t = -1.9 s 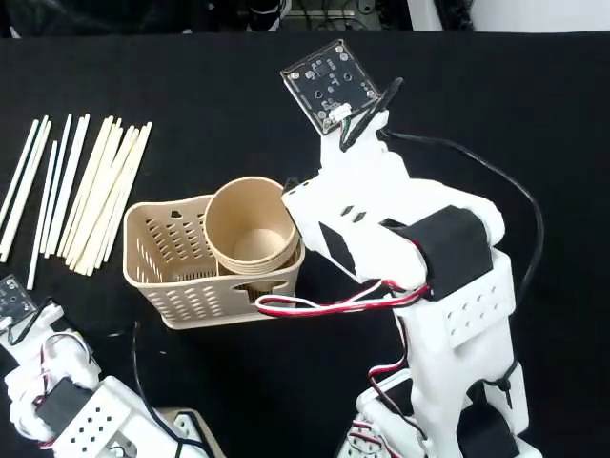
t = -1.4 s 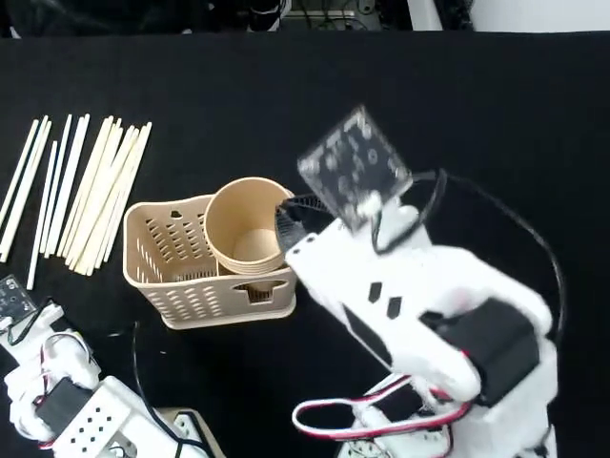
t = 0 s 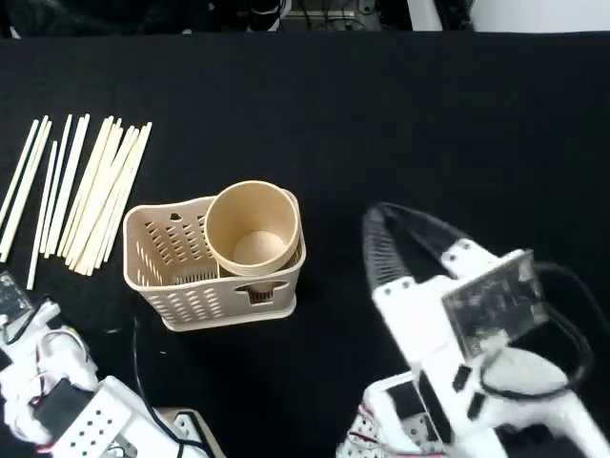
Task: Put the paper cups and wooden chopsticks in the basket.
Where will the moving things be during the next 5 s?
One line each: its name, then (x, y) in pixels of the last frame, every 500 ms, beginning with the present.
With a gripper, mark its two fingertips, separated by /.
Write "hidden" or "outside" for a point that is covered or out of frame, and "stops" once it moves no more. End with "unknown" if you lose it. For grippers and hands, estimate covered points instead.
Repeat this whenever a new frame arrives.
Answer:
beige plastic basket: (214, 260) (214, 260) (214, 260) (234, 255) (231, 255) (223, 255) (199, 252) (222, 226) (240, 205) stops
brown paper cup: (253, 228) (253, 228) (253, 228) (273, 225) (270, 226) (260, 227) (231, 224) (255, 188) (274, 158) stops
stack of brown paper cups: (254, 242) (254, 242) (254, 242) (273, 239) (271, 239) (261, 240) (233, 237) (257, 203) (276, 176) stops
left gripper: (17, 327)/(27, 321) (2, 298)/(19, 294) (48, 234)/(105, 234) (95, 239)/(145, 239) (71, 211)/(123, 210) (106, 228)/(151, 227) (132, 229)/(150, 226) (150, 202)/(177, 196) (146, 173)/(184, 164) (74, 143)/(126, 136) (62, 167)/(114, 160)
right gripper: (370, 210)/(381, 203) (429, 243)/(440, 239) (391, 262)/(402, 258) stops

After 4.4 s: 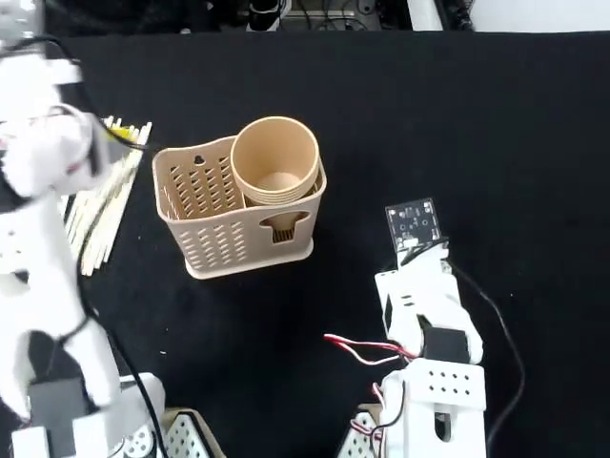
wooden chopstick: (103, 198) (103, 198) (103, 198) (99, 194) (101, 190) (104, 183) (103, 177) (78, 131) (97, 96) (120, 97) (141, 93)
wooden chopstick: (110, 200) (110, 200) (107, 199) (101, 196) (108, 201) (110, 201) (100, 189) (123, 228) (201, 294) (219, 308) (219, 308)
wooden chopstick: (95, 196) (95, 196) (95, 196) (95, 196) (91, 194) (88, 194) (77, 203) (68, 213) stops
wooden chopstick: (83, 187) (83, 187) (83, 187) (83, 187) (75, 187) (69, 187) stops
wooden chopstick: (100, 198) (100, 198) (100, 198) (97, 196) (92, 194) (88, 194) (86, 199) (90, 200) stops
wooden chopstick: (121, 197) (121, 197) (116, 197) (108, 192) (112, 188) (119, 186) stops
wooden chopstick: (114, 203) (114, 203) (111, 201) (104, 197) (103, 193) (101, 191) (103, 205) (133, 188) (141, 183) stops
left gripper: (76, 138)/(129, 132) (64, 162)/(117, 156) (77, 182)/(120, 177) (89, 184)/(113, 181) (79, 174)/(97, 171) (57, 147)/(74, 143) (30, 120)/(47, 114) (43, 80)/(60, 72) (74, 56)/(91, 47) (105, 76)/(120, 69) (132, 84)/(147, 79)

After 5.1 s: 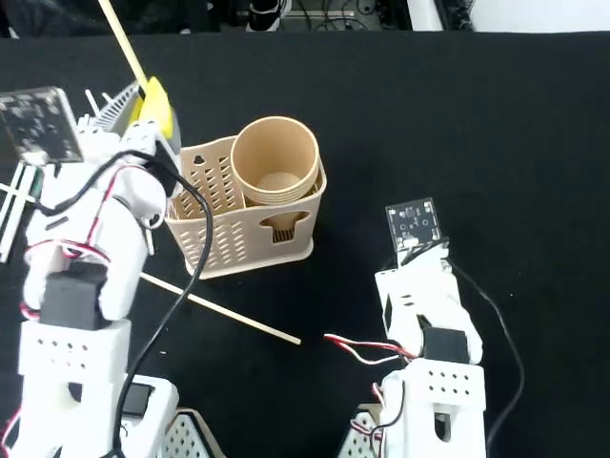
wooden chopstick: (145, 91) (187, 167) (170, 161) (157, 156) stops
wooden chopstick: (67, 215) (67, 215) (67, 215) (67, 215) (64, 217) (48, 220) (30, 218) hidden hidden hidden hidden
wooden chopstick: (69, 187) (69, 187) (69, 187) (69, 187) (62, 188) (40, 190) (21, 191) hidden hidden hidden hidden
left gripper: (137, 82)/(152, 77) (147, 122)/(190, 115) (84, 150)/(124, 144) (33, 179)/(71, 172) (36, 201)/(66, 189) (29, 196)/(45, 189) (11, 186)/(27, 179) outside outside outside outside
right gripper: (389, 266)/(400, 261) (389, 266)/(400, 261) (389, 266)/(400, 261) (389, 266)/(400, 261) (389, 266)/(400, 261) (394, 264)/(406, 259) (407, 251)/(419, 245) (351, 281)/(370, 260) (247, 331)/(259, 300) (206, 336)/(213, 306) (208, 316)/(215, 297)

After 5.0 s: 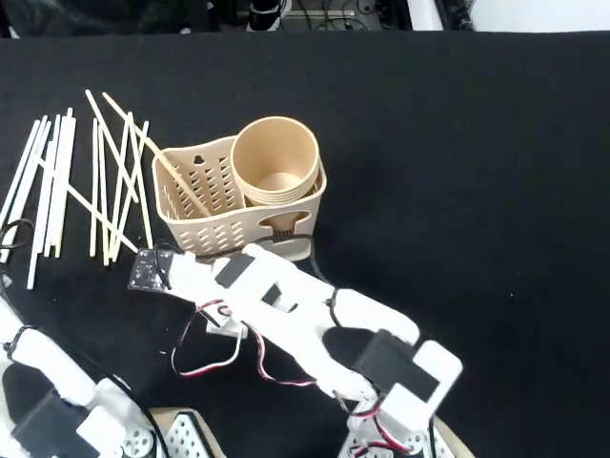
wooden chopstick: (219, 308) (213, 302) (211, 257) (291, 181) (302, 140) (251, 127) (241, 113) (235, 121) (238, 143) (221, 172) (221, 172)
wooden chopstick: hidden hidden hidden hidden (117, 116) (125, 122) (128, 129) (137, 135) (173, 155) (223, 162) (223, 162)
wooden chopstick: hidden hidden hidden hidden (124, 119) (132, 127) (134, 133) (143, 140) (179, 162) (226, 172) (226, 172)
left gripper: outside outside outside outside (124, 133)/(140, 126) (132, 142)/(147, 136) (135, 151)/(149, 145) (137, 155)/(154, 149) (143, 160)/(173, 154) (134, 161)/(169, 155) (10, 162)/(43, 151)
right gripper: (208, 316)/(215, 297) (207, 306)/(211, 296) (215, 268)/(222, 259) (266, 200)/(278, 194) (272, 167)/(286, 160) (236, 156)/(250, 149) (228, 144)/(243, 138) (223, 137)/(240, 130) (225, 136)/(252, 118) (211, 162)/(242, 136) (246, 163)/(282, 139)

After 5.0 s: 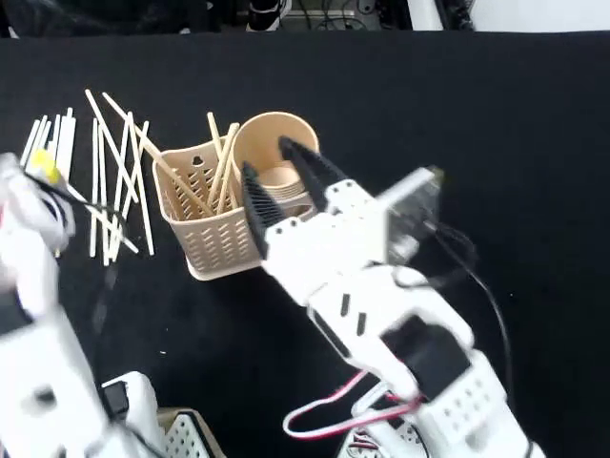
wooden chopstick: (50, 183) (50, 183) (48, 185) (43, 185) (30, 172) (43, 143) (100, 81) (162, 103) (189, 133) (216, 163) (221, 169)
wooden chopstick: (55, 187) (55, 187) (53, 187) (47, 187) (34, 177) (50, 155) (107, 91) (171, 122) (195, 144) (219, 165) (224, 170)
wooden chopstick: (88, 205) (88, 205) (88, 205) (117, 181) (115, 184) stops
left gripper: (10, 162)/(43, 151) (18, 180)/(57, 169) (33, 189)/(59, 181) (38, 187)/(53, 182) (23, 172)/(38, 167) (29, 126)/(44, 120) (93, 94)/(116, 89) (161, 125)/(176, 121) (107, 144)/(133, 137) (54, 163)/(90, 152) (70, 172)/(99, 164)
right gripper: (246, 163)/(282, 139) (210, 208)/(243, 179) (202, 246)/(231, 215) (205, 248)/(234, 215) (224, 231)/(256, 202) (292, 203)/(329, 177) (377, 227)/(416, 223) (367, 239)/(404, 237) stops

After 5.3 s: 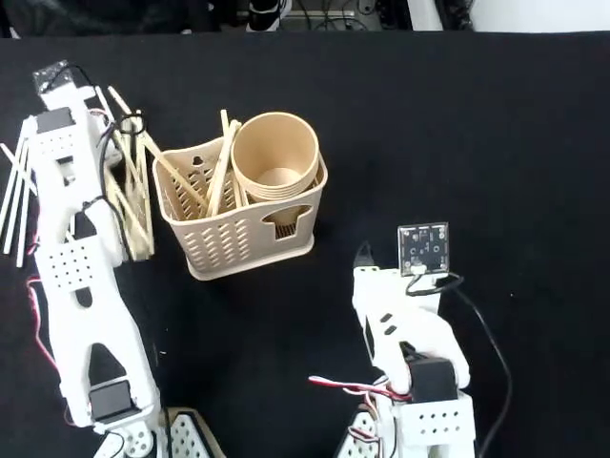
wooden chopstick: (103, 187) (91, 177) (89, 145) (88, 113) (123, 115) (178, 143) (213, 172) stops
wooden chopstick: (112, 187) (117, 196) (118, 192) (120, 188) (120, 187) (120, 187) (120, 187) (120, 187) (120, 187) (112, 184) (105, 177)
left gripper: (91, 177)/(112, 170) (78, 160)/(95, 155) (76, 128)/(93, 123) (73, 97)/(91, 92) (110, 104)/(127, 100) (137, 132)/(162, 126) (48, 142)/(97, 125) (43, 153)/(84, 138) (76, 177)/(116, 160) (97, 170)/(115, 163) (95, 157)/(112, 153)

